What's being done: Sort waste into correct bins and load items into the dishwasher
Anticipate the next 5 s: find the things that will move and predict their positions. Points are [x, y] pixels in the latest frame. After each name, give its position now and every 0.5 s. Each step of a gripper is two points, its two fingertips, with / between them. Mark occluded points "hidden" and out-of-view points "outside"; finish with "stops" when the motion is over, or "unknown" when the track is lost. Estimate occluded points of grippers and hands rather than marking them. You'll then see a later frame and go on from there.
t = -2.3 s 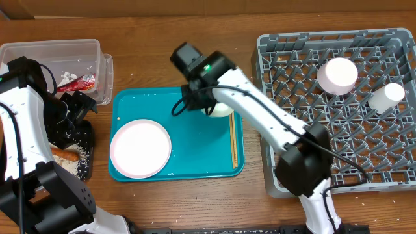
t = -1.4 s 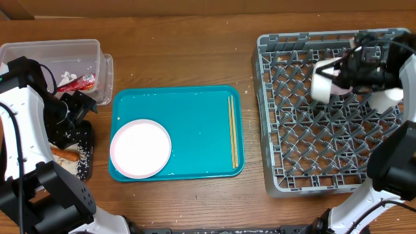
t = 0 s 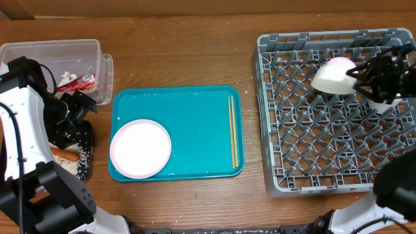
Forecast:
white bowl: [333, 79] [327, 100] [325, 108] stops
pink plate: [140, 149] [140, 149] [140, 149] [140, 149] [146, 145] [172, 128] [199, 111] [274, 63] [294, 57] [306, 53] [306, 53]
robot's right gripper: [344, 76]/[351, 86] [334, 81]/[345, 91] [230, 95]/[252, 94] [173, 136]/[192, 132] [166, 148]/[180, 145] [178, 153]/[179, 152] [201, 124]/[201, 124] [306, 70]/[306, 70] [346, 59]/[346, 59] [331, 59]/[331, 59] [339, 56]/[339, 56]

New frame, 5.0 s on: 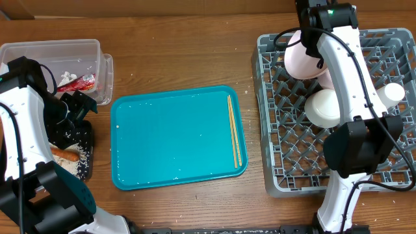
pink plate: [306, 53] [299, 57] [297, 60] stops
wooden chopstick: [232, 133] [232, 133] [232, 133] [232, 133] [232, 133] [232, 133] [232, 133] [231, 133] [231, 133] [230, 133] [251, 102]
robot's right gripper: [339, 56]/[339, 56] [316, 60]/[321, 60] [279, 56]/[317, 63] [229, 85]/[255, 86] [225, 122]/[235, 122] [219, 142]/[229, 141] [222, 142]/[232, 141] [223, 138]/[234, 136] [226, 140]/[233, 138] [232, 143]/[232, 143] [242, 104]/[242, 104]

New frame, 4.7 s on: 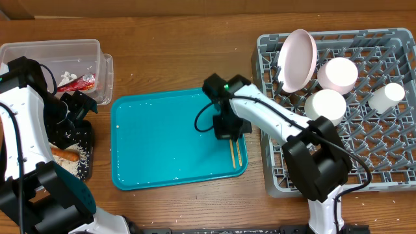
wooden chopstick: [229, 133] [266, 81] [277, 74] hidden hidden hidden hidden hidden hidden hidden hidden
wooden chopstick: [235, 131] [235, 131] [235, 131] [235, 131] [235, 131] [235, 131] [234, 131] [229, 133] [253, 93] [277, 73] [277, 79]
robot's right gripper: [230, 138]/[230, 138] [268, 85]/[268, 85] [280, 75]/[282, 75] [270, 84]/[283, 84] [223, 101]/[242, 99] [221, 121]/[240, 120] [219, 126]/[238, 124] [229, 129]/[230, 129] [247, 87]/[247, 87] [283, 63]/[284, 63] [273, 81]/[286, 80]

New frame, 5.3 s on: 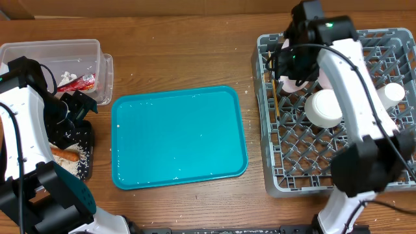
robot's right gripper: [272, 78]/[294, 78] [304, 104]/[330, 105] [297, 136]/[333, 143] [291, 132]/[324, 146] [288, 124]/[320, 138] [288, 125]/[314, 130] [292, 127]/[316, 126] [310, 127]/[335, 127] [306, 129]/[336, 129] [304, 132]/[337, 132] [309, 131]/[344, 133]

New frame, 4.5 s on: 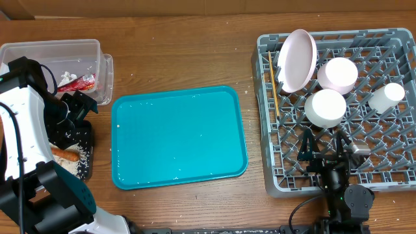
robot's left gripper: [77, 142]/[97, 113] [77, 142]/[97, 113] [77, 142]/[97, 113] [77, 142]/[97, 113] [77, 142]/[97, 113] [83, 126]/[107, 102] [116, 121]/[147, 115] [121, 136]/[152, 135] [117, 143]/[148, 140] [115, 139]/[148, 137] [111, 137]/[146, 137]

